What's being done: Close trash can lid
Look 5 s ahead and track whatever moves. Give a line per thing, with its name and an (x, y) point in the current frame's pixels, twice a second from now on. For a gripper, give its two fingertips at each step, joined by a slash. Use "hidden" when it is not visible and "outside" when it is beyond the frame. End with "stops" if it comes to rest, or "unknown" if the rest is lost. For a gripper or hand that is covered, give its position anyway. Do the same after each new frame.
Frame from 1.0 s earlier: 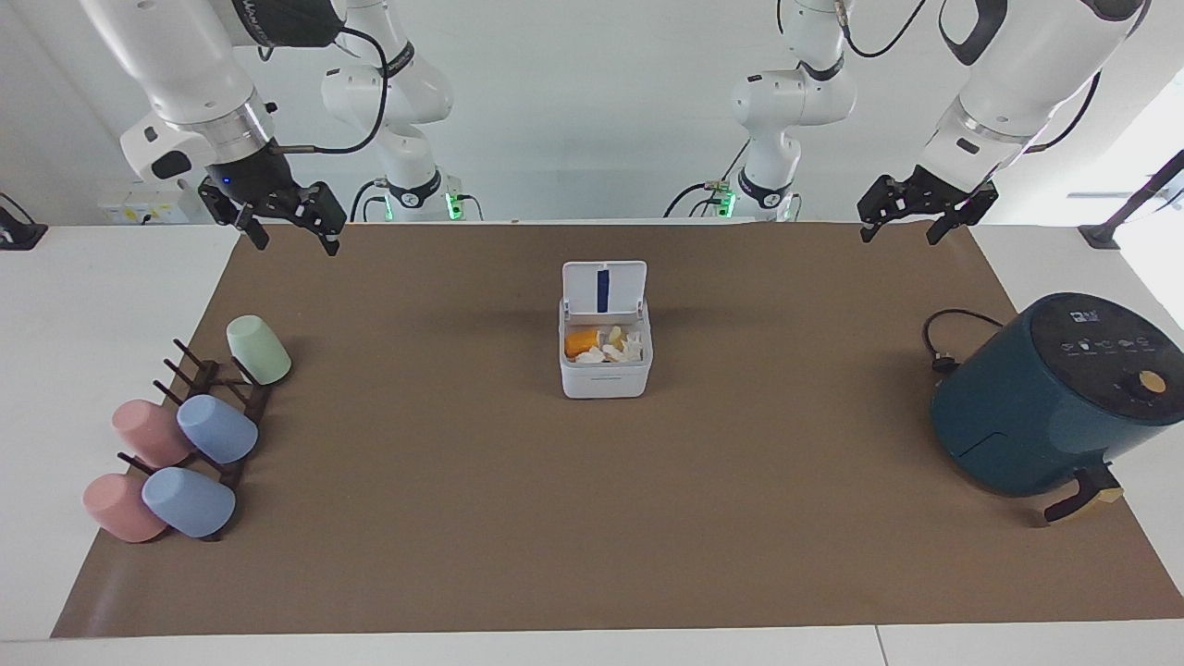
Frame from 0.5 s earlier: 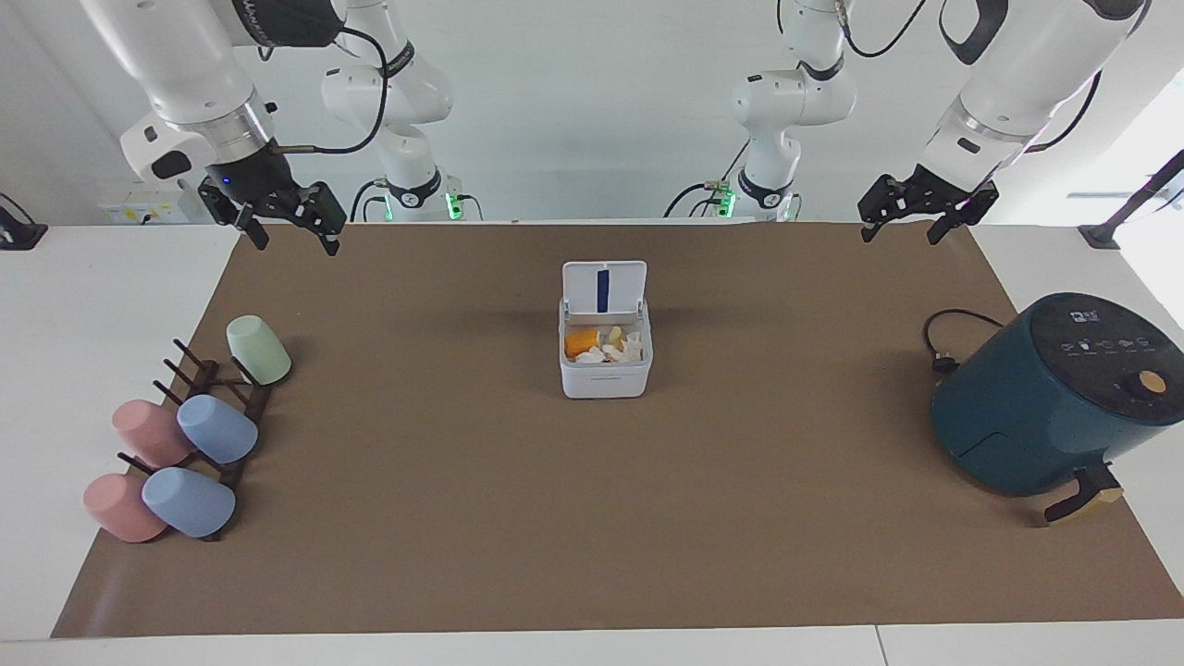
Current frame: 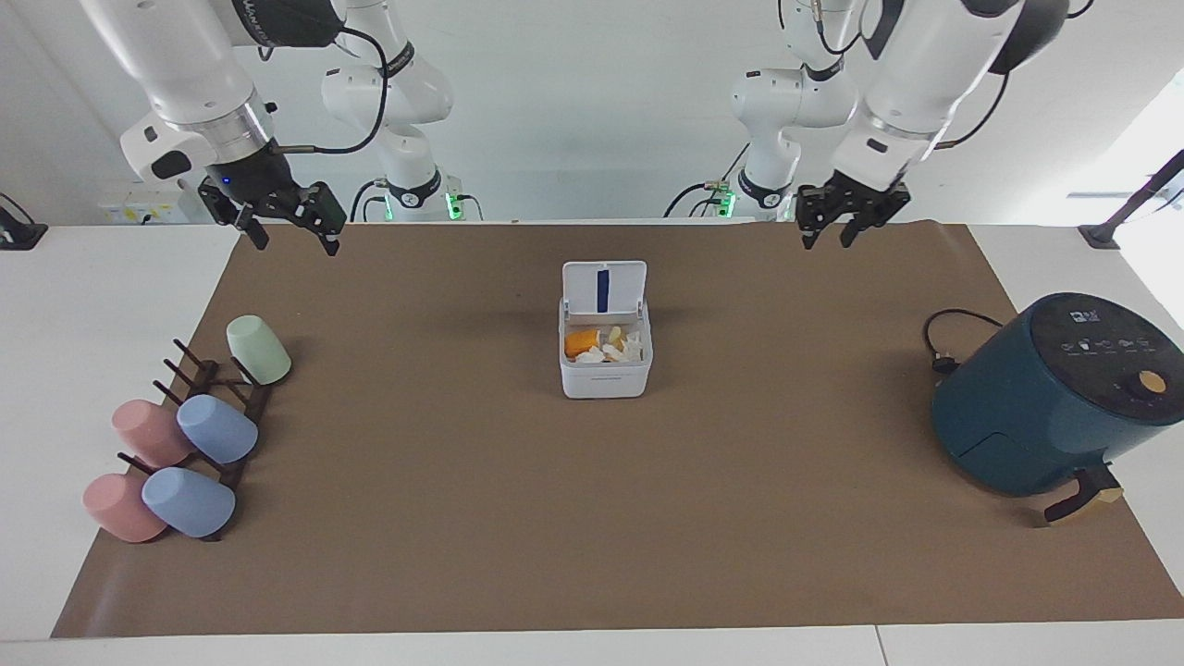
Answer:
white trash can lid: (603, 287) (603, 287) (603, 287) (603, 288) (603, 297) (604, 312) (605, 325) stops
robot's left gripper: (817, 244)/(856, 242) (676, 215)/(676, 215) (614, 242)/(614, 242) (608, 263)/(609, 263) (615, 287)/(616, 287) (623, 317)/(623, 317) (625, 344)/(625, 344) (623, 351)/(624, 351) stops

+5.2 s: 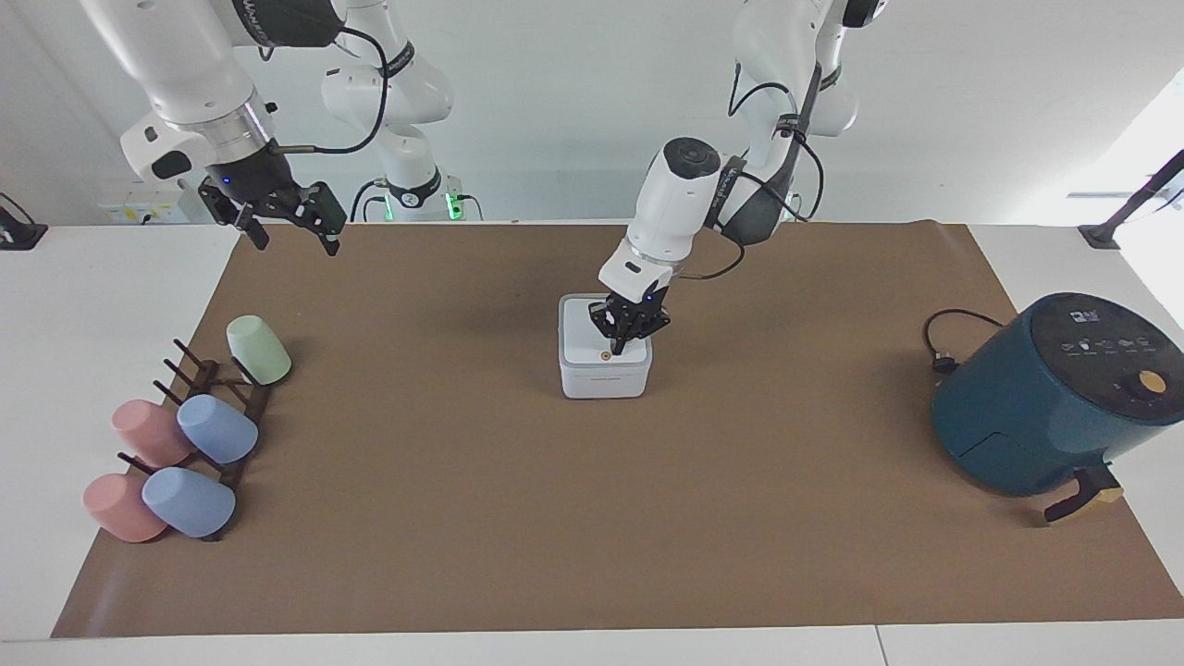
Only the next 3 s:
robot's left gripper: (615, 354)/(616, 354) (613, 354)/(613, 354) (634, 345)/(635, 345) (737, 301)/(759, 300) (859, 255)/(916, 257) (883, 216)/(943, 216) (871, 230)/(932, 232)

